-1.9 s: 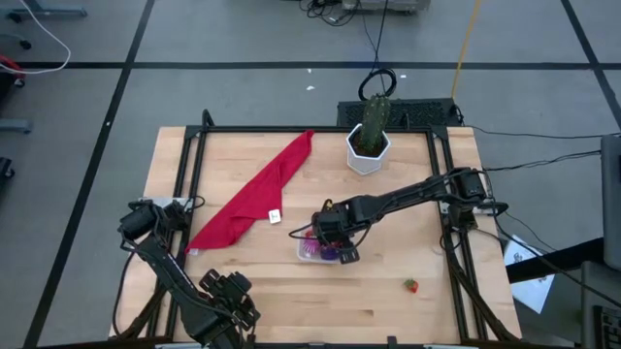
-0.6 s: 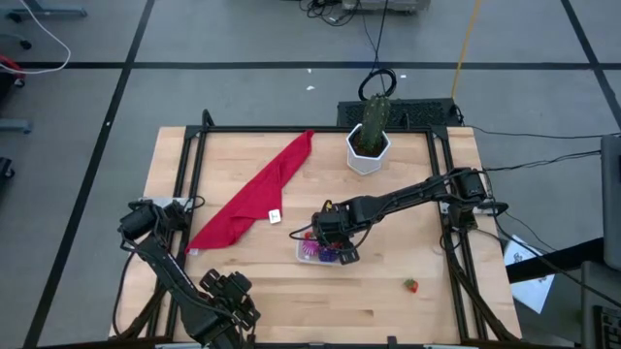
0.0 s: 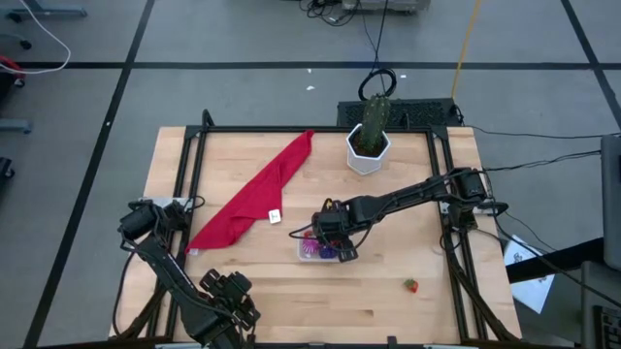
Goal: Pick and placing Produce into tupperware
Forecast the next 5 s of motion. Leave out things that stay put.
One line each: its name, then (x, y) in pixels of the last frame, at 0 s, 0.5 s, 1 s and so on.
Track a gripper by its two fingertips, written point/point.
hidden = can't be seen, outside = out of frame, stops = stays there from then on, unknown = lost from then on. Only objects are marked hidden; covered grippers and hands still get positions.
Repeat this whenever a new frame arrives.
robot's right gripper: (334, 244)/(330, 230) (334, 245)/(331, 230) (335, 249)/(331, 234) (335, 251)/(331, 233) (334, 250)/(330, 231) (338, 250)/(334, 230) (356, 264)/(354, 243) (382, 279)/(382, 258) (405, 286)/(411, 267) (417, 297)/(427, 282) (413, 292)/(425, 279)

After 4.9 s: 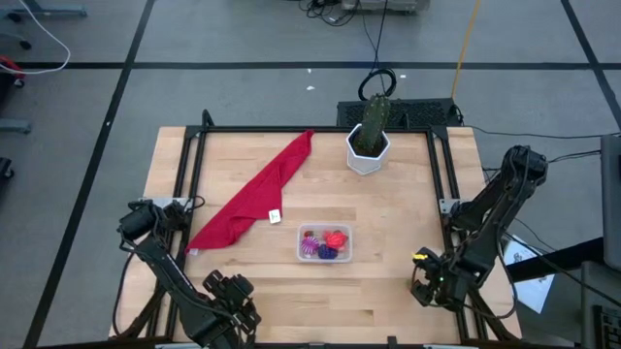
robot's right gripper: (414, 292)/(425, 279) (410, 293)/(422, 281) (406, 291)/(418, 278) (407, 290)/(418, 277) (407, 291)/(418, 277) (408, 289)/(417, 278) (407, 287)/(414, 278) (403, 284)/(410, 274) (407, 283)/(413, 274) (413, 285)/(419, 276) (412, 287)/(419, 278)

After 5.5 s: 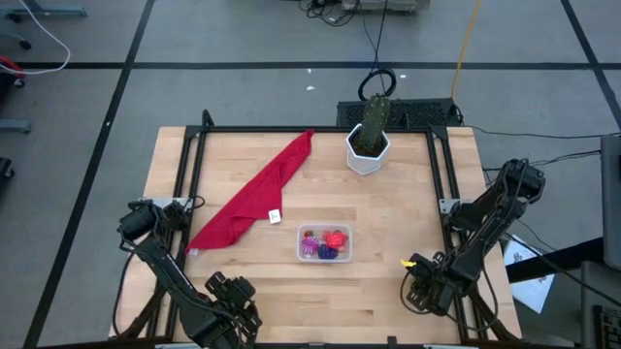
robot's right gripper: (414, 288)/(421, 279) (414, 287)/(420, 279) (413, 285)/(417, 279) (395, 279)/(399, 272) (369, 275)/(370, 267) (348, 263)/(345, 252) (335, 237)/(334, 226) (324, 243)/(322, 233) (319, 242)/(317, 233) stops

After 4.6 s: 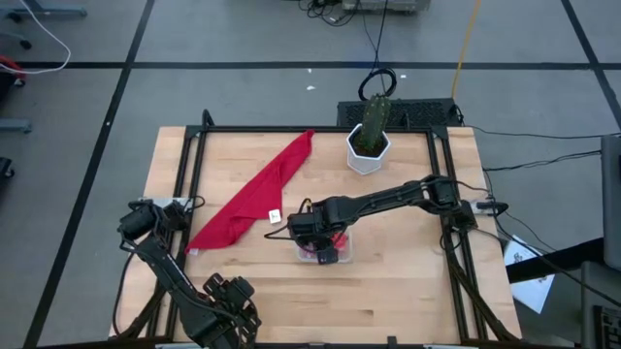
robot's left gripper: (240, 291)/(251, 304) (240, 291)/(251, 304) (239, 291)/(251, 305) (240, 291)/(251, 305) (240, 291)/(251, 305) (240, 291)/(252, 304) (240, 290)/(252, 304) (243, 288)/(254, 303) (262, 269)/(271, 285) (274, 230)/(285, 244) (245, 216)/(255, 230)
robot's right gripper: (318, 244)/(317, 235) (317, 244)/(315, 235) (317, 244)/(315, 235) (320, 243)/(317, 235) (320, 244)/(317, 234) (319, 244)/(316, 233) (333, 243)/(331, 230) (367, 259)/(365, 245) (374, 277)/(370, 263) (376, 270)/(371, 256) (383, 266)/(378, 251)

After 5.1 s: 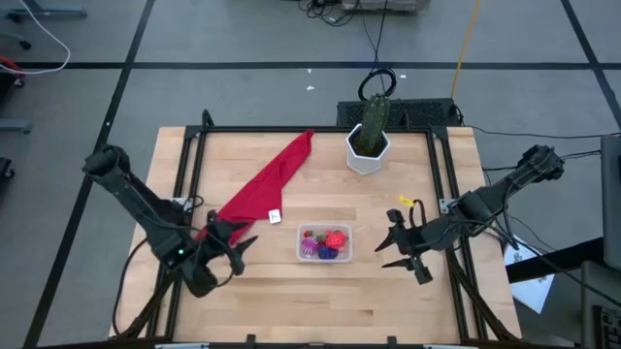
robot's left gripper: (250, 223)/(258, 236) (256, 206)/(260, 213) (244, 189)/(248, 195) (228, 177)/(231, 183) (228, 182)/(230, 188) (237, 192)/(238, 199) (240, 187)/(242, 194) stops
robot's right gripper: (382, 266)/(377, 252) (373, 259)/(368, 246) (385, 227)/(382, 214) (397, 203)/(397, 190) (406, 201)/(405, 188) (410, 216)/(406, 202) (404, 207)/(402, 193) (393, 206)/(393, 193) (389, 207)/(389, 195) (387, 209)/(387, 198) (391, 203)/(390, 191)

